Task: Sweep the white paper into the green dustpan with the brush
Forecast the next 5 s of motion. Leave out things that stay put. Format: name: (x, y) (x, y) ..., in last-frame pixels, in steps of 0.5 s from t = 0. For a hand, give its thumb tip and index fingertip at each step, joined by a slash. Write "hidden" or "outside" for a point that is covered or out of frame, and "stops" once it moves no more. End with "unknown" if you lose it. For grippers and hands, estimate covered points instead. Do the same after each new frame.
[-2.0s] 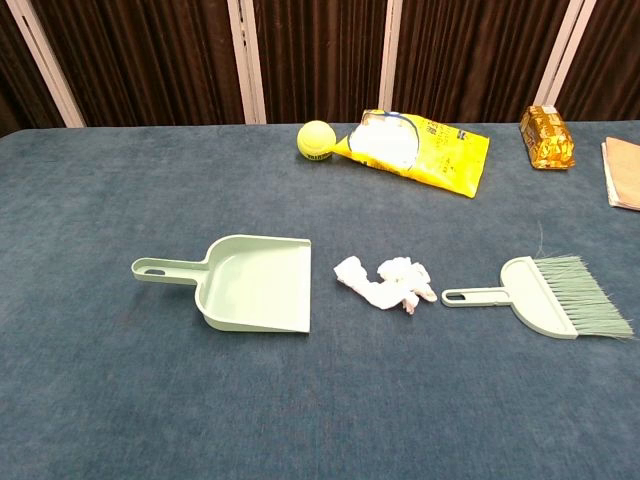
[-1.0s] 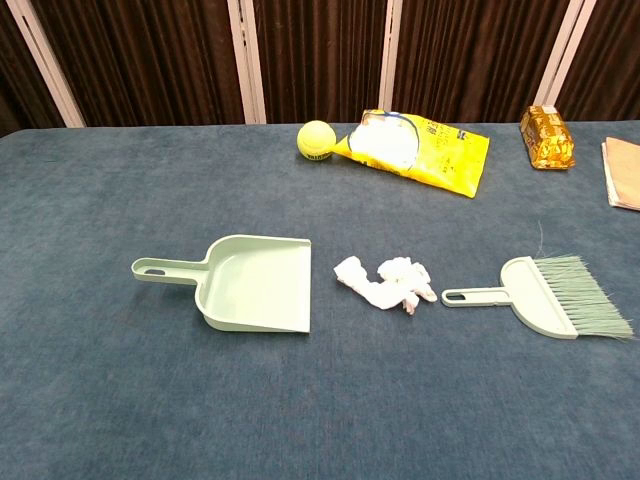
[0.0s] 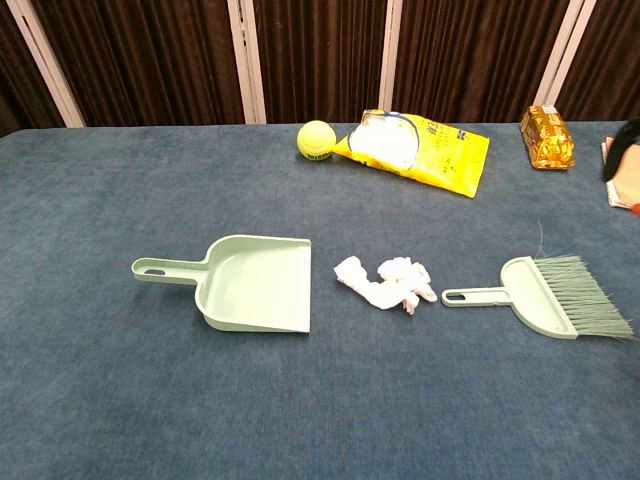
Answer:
green hand brush: (552, 298) (552, 298) (552, 298) (552, 298) (552, 298) (552, 298) (552, 298) (550, 299) (538, 294) (517, 280) (504, 269)
right robot hand: (633, 208)/(606, 179) (493, 263)/(475, 241) (475, 290)/(461, 269) (475, 301)/(462, 279) (481, 303)/(465, 275) (495, 314)/(478, 285) (484, 314)/(471, 289) (481, 312)/(471, 289) (465, 295)/(459, 277) (455, 268)/(450, 249) (447, 248)/(442, 230)

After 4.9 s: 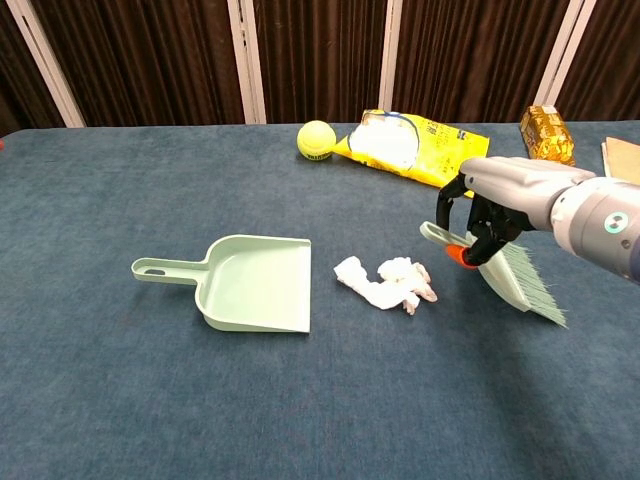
green dustpan: (243, 282) (243, 282) (243, 282) (243, 282) (243, 285) (249, 280) (274, 285) (295, 291) (305, 295) (307, 292) (298, 288)
green hand brush: (504, 269) (504, 268) (505, 269) (506, 273) (506, 275) (506, 276) (500, 274) (476, 274) (435, 293) (391, 274) (394, 244)
long twisted white paper: (374, 287) (374, 287) (374, 287) (374, 287) (374, 287) (374, 287) (374, 287) (375, 287) (375, 287) (378, 281) (375, 274)
crumpled white paper ball: (408, 276) (408, 276) (408, 276) (408, 276) (408, 276) (408, 276) (408, 276) (408, 276) (408, 276) (403, 269) (399, 261)
left robot hand: outside (67, 257)/(108, 193) (118, 276)/(148, 227) (148, 279)/(168, 245) (163, 285)/(177, 259) (175, 278)/(186, 257) (199, 284)/(207, 262) (220, 291)/(227, 269) (230, 296)/(238, 273) (232, 295)/(239, 272) (226, 285)/(233, 263)
right robot hand: (447, 248)/(442, 230) (448, 246)/(443, 228) (449, 247)/(444, 229) (449, 252)/(444, 234) (450, 254)/(445, 236) (449, 258)/(444, 240) (443, 258)/(438, 240) (422, 258)/(415, 239) (378, 274)/(372, 254) (336, 240)/(332, 220) (355, 204)/(351, 183)

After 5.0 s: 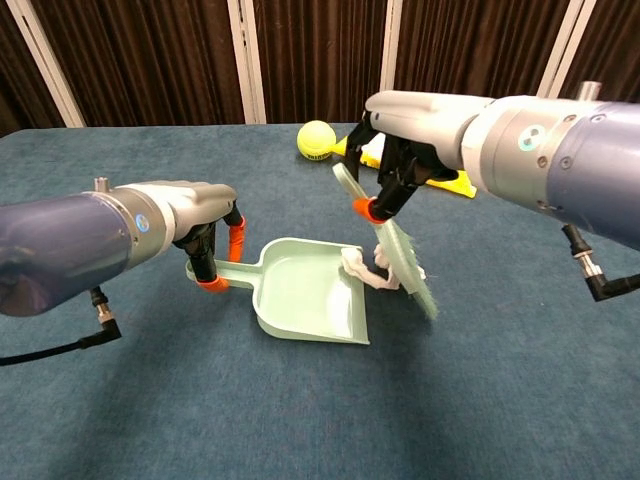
green dustpan: (298, 288) (294, 279) (291, 274) (289, 270) (290, 274) (291, 278) (292, 279) (295, 282) stops
green hand brush: (394, 244) (412, 227) (420, 225) (399, 243) (358, 230) (368, 191) (399, 222) (363, 254) (323, 229) (318, 198) (344, 168)
long twisted white paper: (375, 274) (376, 265) (376, 256) (364, 269) (326, 287) (313, 301) (322, 306) (317, 308) (295, 307) (305, 311) (303, 313)
crumpled white paper ball: (399, 261) (396, 245) (391, 238) (374, 244) (358, 252) (351, 257) (352, 259) (329, 265) (297, 267) (298, 272) (299, 275)
left robot hand: (226, 285)/(233, 263) (224, 269)/(231, 248) (222, 265)/(228, 244) (220, 263)/(226, 243) (220, 270)/(227, 248) (220, 274)/(228, 252) (222, 275)/(229, 253) (225, 280)/(232, 258) (227, 281)/(234, 259) (227, 282)/(234, 259) (223, 291)/(229, 258)
right robot hand: (355, 204)/(351, 183) (385, 179)/(381, 158) (399, 180)/(395, 168) (372, 197)/(364, 185) (339, 170)/(332, 161) (358, 128)/(354, 117) (392, 165)/(385, 154) (350, 197)/(342, 187) (312, 165)/(307, 157) (312, 134)/(305, 124) (334, 102)/(328, 91)

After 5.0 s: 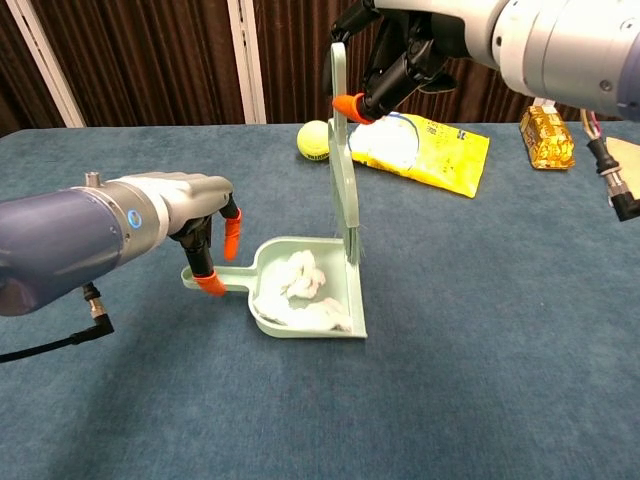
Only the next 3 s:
green hand brush: (344, 168) (356, 163) (438, 149) (517, 183) (556, 277) stops
left robot hand: (223, 291)/(229, 258) (204, 277)/(221, 233) (167, 227)/(190, 172) (58, 195)/(88, 121) (0, 190)/(8, 108) outside outside
right robot hand: (334, 102)/(328, 91) (354, 98)/(348, 87) (447, 91)/(439, 80) (532, 112)/(516, 96) (568, 173)/(526, 110) (614, 234)/(570, 110) outside

